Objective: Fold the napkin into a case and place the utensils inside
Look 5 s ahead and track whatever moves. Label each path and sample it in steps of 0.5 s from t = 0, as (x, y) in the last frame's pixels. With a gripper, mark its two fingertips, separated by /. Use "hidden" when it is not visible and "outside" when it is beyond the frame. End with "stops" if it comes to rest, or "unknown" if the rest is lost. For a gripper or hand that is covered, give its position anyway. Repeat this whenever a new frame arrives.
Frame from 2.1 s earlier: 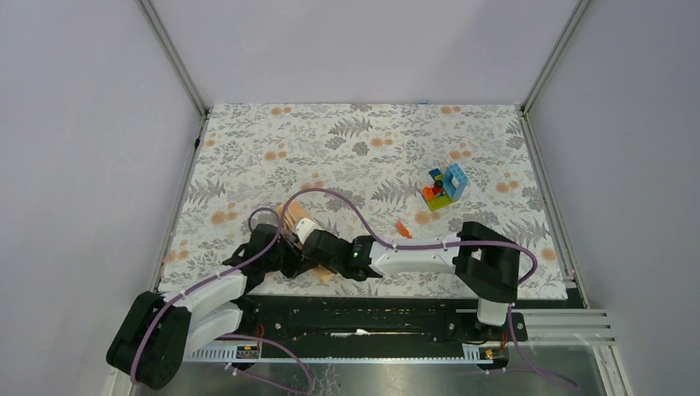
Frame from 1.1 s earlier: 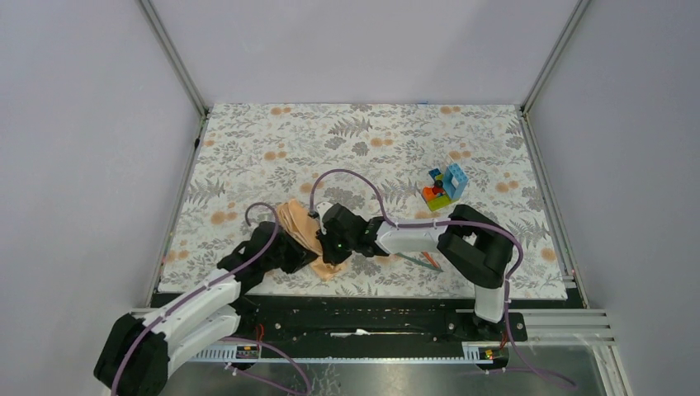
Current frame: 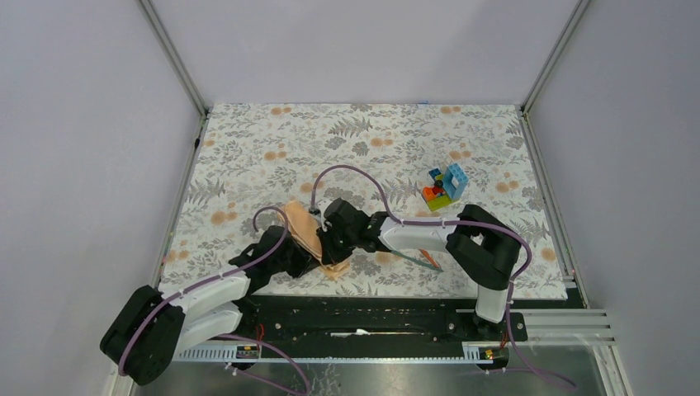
orange cloth napkin: (313, 238) (314, 238) (316, 238) (320, 238) (322, 238) (323, 238) (325, 238) stops
robot's left gripper: (321, 261)/(321, 261) (320, 263)/(320, 262) (315, 225)/(315, 225) (315, 241)/(315, 241) (318, 240)/(318, 240) (319, 239)/(319, 239) (313, 214)/(319, 210) (279, 208)/(287, 201) (280, 219)/(288, 211) (281, 222)/(289, 214) (285, 229)/(291, 223)
robot's right gripper: (324, 261)/(324, 261) (326, 263)/(326, 263) (324, 264)/(325, 263) (311, 256)/(323, 251) (320, 267)/(327, 266) (321, 263)/(330, 260) (334, 266)/(345, 261) (316, 226)/(331, 218) (303, 224)/(319, 213) (300, 216)/(310, 208) (307, 213)/(307, 213)

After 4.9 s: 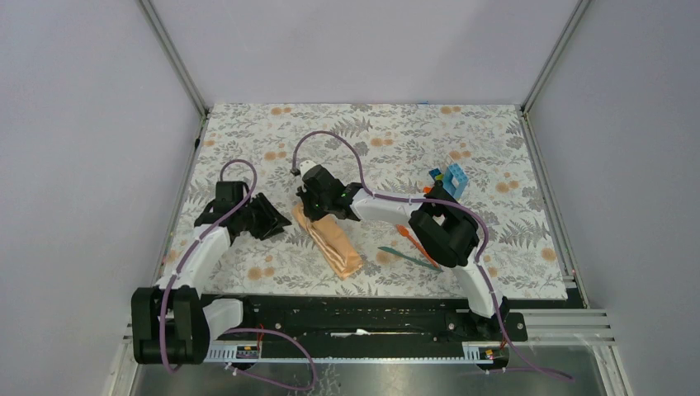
robot's left gripper: (283, 229)/(290, 222) (298, 217)/(301, 216) (294, 218)/(298, 217) (294, 217)/(299, 216) (299, 214)/(299, 214) (301, 216)/(301, 216) (300, 219)/(300, 219) (300, 218)/(300, 218) (301, 218)/(301, 218) (300, 223)/(300, 223) (300, 223)/(300, 223)

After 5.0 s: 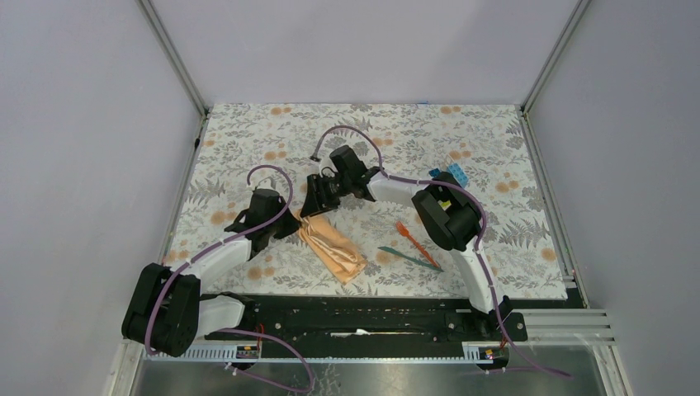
robot's right gripper: (301, 216)/(309, 214) (300, 220)/(301, 220) (301, 227)/(301, 227) (304, 226)/(309, 226) (306, 223)/(308, 223) (298, 227)/(298, 227) (295, 231)/(296, 231) (304, 227)/(308, 228) (308, 221)/(312, 221) (308, 226)/(309, 226) (307, 225)/(307, 225)

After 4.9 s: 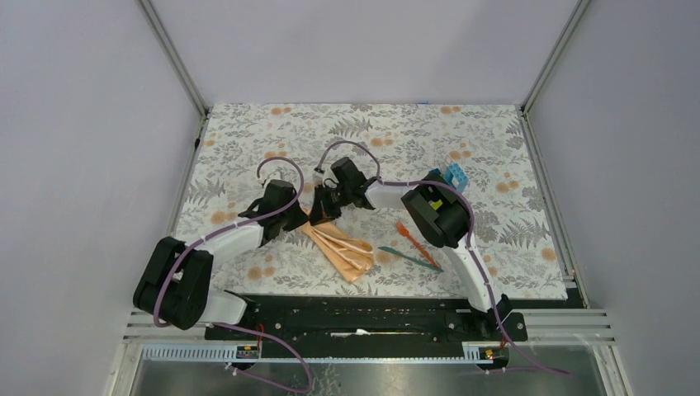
robot's left gripper: (307, 217)/(307, 217) (297, 218)/(308, 212) (291, 223)/(292, 223) (302, 222)/(302, 222) (307, 218)/(307, 218) (309, 217)/(309, 217) (309, 218)/(309, 218) (310, 218)/(310, 218) (310, 218)/(310, 218) (299, 227)/(309, 221) (300, 249)/(309, 244)
robot's right gripper: (307, 226)/(307, 226) (306, 227)/(306, 227) (306, 228)/(306, 228) (306, 228)/(306, 228) (307, 228)/(307, 228) (317, 227)/(331, 217) (336, 243)/(351, 224) (341, 246)/(349, 235) (337, 247)/(337, 247) stops

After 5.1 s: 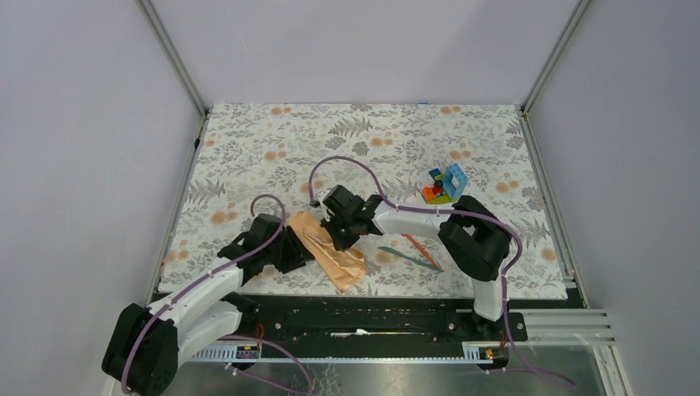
orange cloth napkin: (329, 252) (330, 249) (332, 247) (332, 246) (330, 245) (332, 245) (332, 242) (332, 241) (322, 242) (311, 244) (323, 241)
robot's left gripper: (305, 262)/(313, 257) (322, 262)/(323, 261) (329, 257)/(329, 257) (322, 258)/(327, 255) (306, 224)/(306, 224) (315, 225)/(315, 225) (316, 226)/(316, 226) (316, 225)/(316, 225) (300, 206)/(303, 204) (270, 180)/(277, 177) (290, 209)/(296, 205)
robot's right gripper: (337, 247)/(337, 247) (335, 245)/(335, 245) (333, 249)/(333, 249) (333, 252)/(333, 252) (332, 252)/(333, 252) (329, 254)/(334, 250) (321, 260)/(335, 238) (327, 254)/(337, 237) (330, 247)/(330, 247) (306, 248)/(306, 248) (330, 238)/(334, 241)

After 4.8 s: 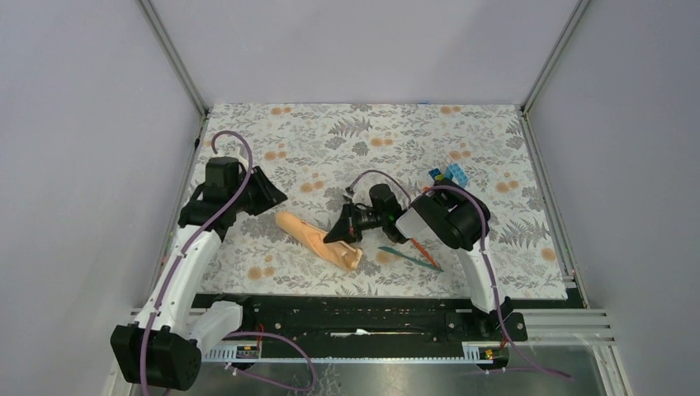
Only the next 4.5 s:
orange cloth napkin: (319, 241) (328, 241) (329, 240) (329, 237) (331, 236) (331, 231) (316, 219) (307, 213) (307, 213) (296, 194)
robot's left gripper: (280, 200)/(286, 196) (307, 210)/(310, 208) (313, 217)/(317, 213) (312, 192)/(324, 187) (304, 216)/(314, 209) (306, 211)/(318, 203) (301, 183)/(322, 174) (310, 220)/(333, 214) (321, 236)/(321, 236) (311, 220)/(311, 220)
robot's right gripper: (324, 242)/(324, 242) (335, 217)/(348, 216) (341, 253)/(348, 251) (339, 240)/(350, 237) (349, 244)/(360, 243) (341, 247)/(352, 246) (309, 242)/(323, 243) (341, 222)/(360, 215) (374, 253)/(393, 244) (373, 252)/(392, 243)

